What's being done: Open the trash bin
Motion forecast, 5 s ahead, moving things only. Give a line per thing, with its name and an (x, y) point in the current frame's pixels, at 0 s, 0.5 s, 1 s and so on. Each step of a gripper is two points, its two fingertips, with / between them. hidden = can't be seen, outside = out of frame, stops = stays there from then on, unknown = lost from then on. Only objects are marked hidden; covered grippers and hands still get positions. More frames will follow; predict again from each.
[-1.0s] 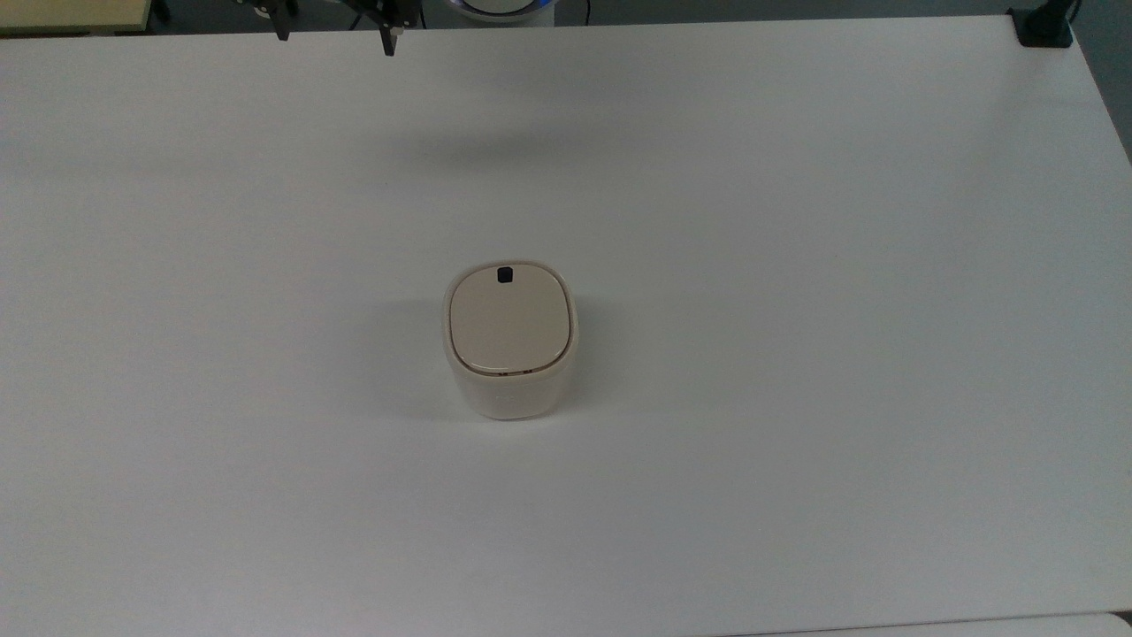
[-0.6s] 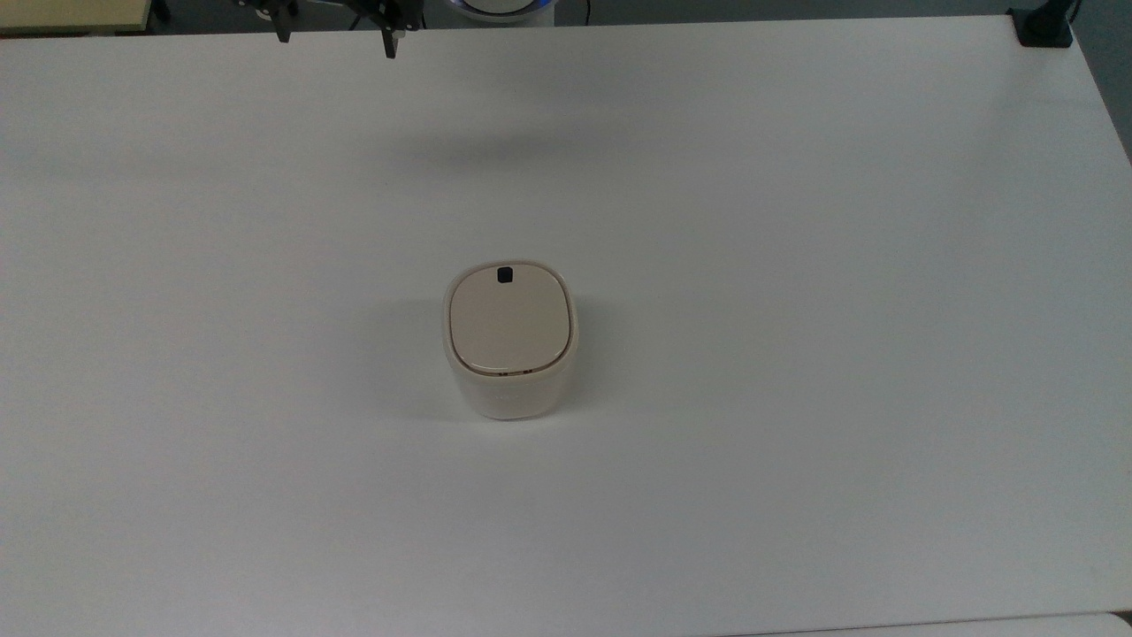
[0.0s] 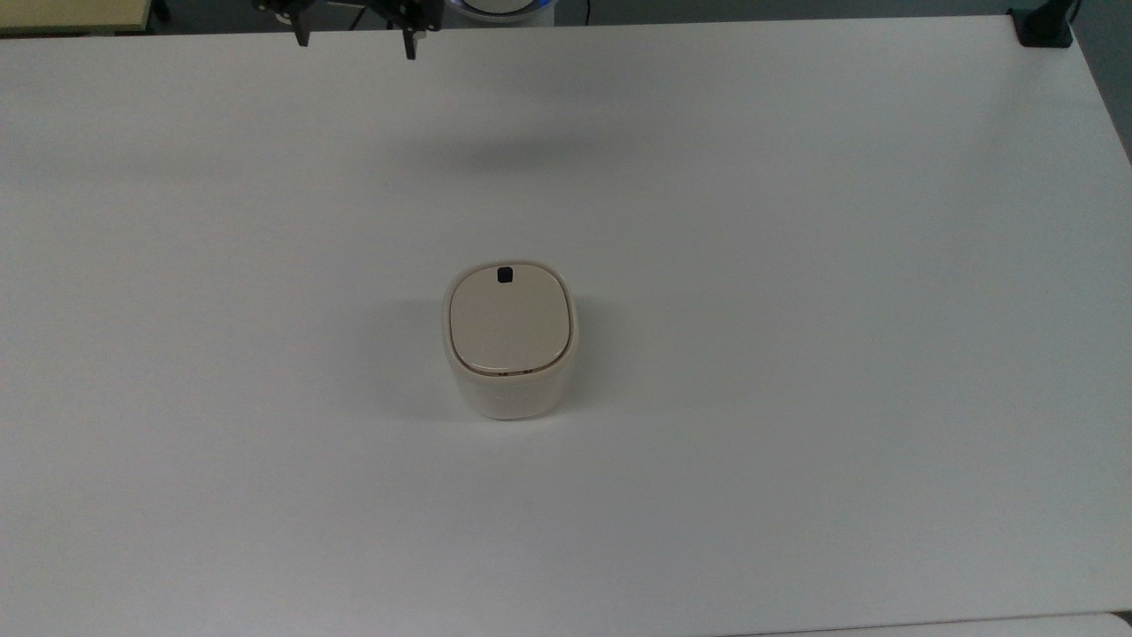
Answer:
gripper: (315, 47)/(411, 59) (381, 57)/(472, 61) (426, 68)/(448, 69) (453, 130)/(454, 130) (486, 245)/(487, 245) (500, 297)/(501, 297) (504, 302)/(505, 302) (515, 308)/(516, 308) (500, 206)/(501, 206) (424, 76)/(448, 76) (377, 48)/(475, 53)

